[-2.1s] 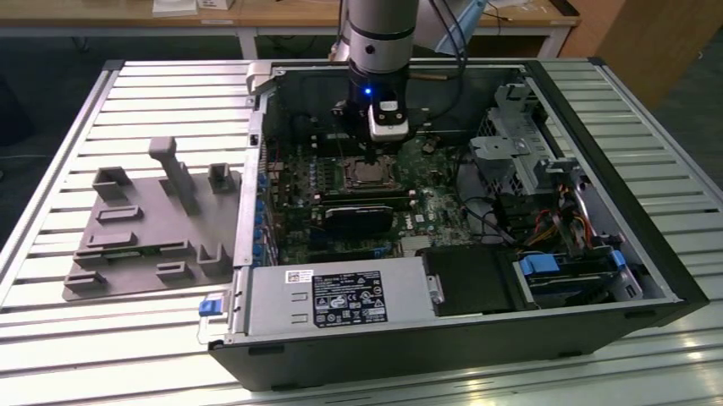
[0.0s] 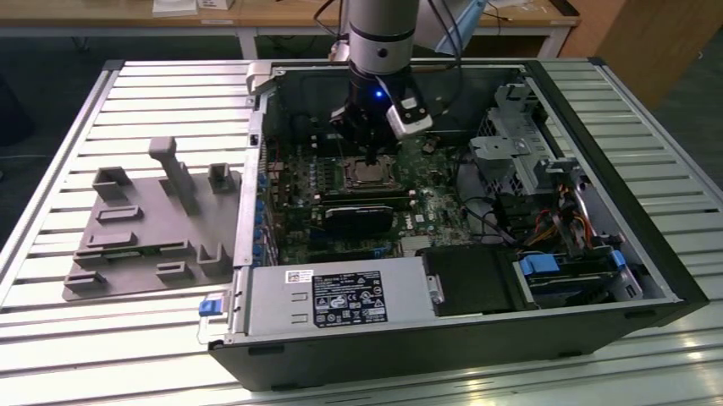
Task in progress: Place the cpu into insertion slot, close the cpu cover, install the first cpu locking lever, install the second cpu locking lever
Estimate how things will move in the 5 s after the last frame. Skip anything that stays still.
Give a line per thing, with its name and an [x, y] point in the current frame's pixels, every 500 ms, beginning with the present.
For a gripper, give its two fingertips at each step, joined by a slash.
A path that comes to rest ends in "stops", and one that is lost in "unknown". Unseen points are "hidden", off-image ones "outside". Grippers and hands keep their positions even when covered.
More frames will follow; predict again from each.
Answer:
gripper: [371, 165]/[371, 165] [371, 165]/[371, 165] [371, 165]/[371, 165] [371, 164]/[371, 164] [371, 163]/[371, 163] [371, 163]/[371, 163] [371, 163]/[371, 163] [370, 163]/[369, 163] [363, 163]/[363, 163] [354, 163]/[354, 163] [347, 164]/[347, 164]

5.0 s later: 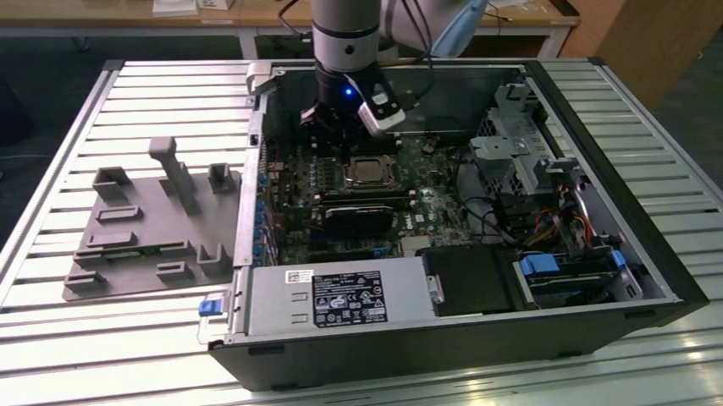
gripper: [347, 164]/[347, 164] [340, 164]/[340, 164] [336, 164]/[335, 164] [335, 162]/[335, 162] [335, 157]/[335, 157] [336, 155]/[336, 155] [335, 152]/[335, 152] [333, 149]/[333, 149] [332, 143]/[332, 143] [331, 137]/[331, 137] [331, 136]/[331, 136]

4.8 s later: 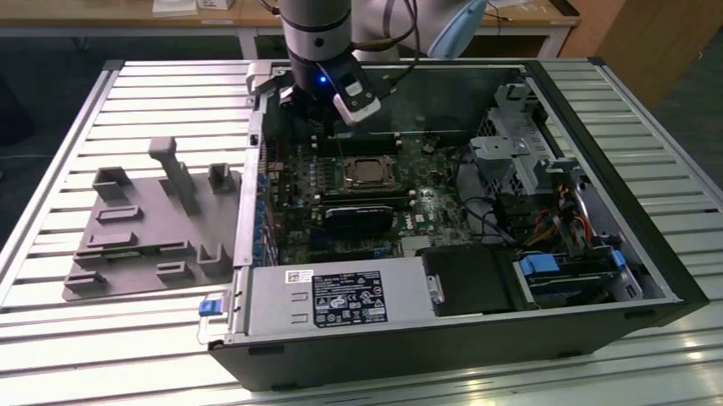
metal CPU locking lever: [339, 145] [341, 145] [346, 145] [357, 148] stops
gripper: [331, 136]/[331, 136] [334, 136]/[334, 136] [342, 136]/[342, 136] [354, 135]/[354, 135] [355, 135]/[355, 135] [356, 136]/[356, 136] [358, 139]/[358, 139] [359, 141]/[359, 141] [361, 143]/[361, 143] stops

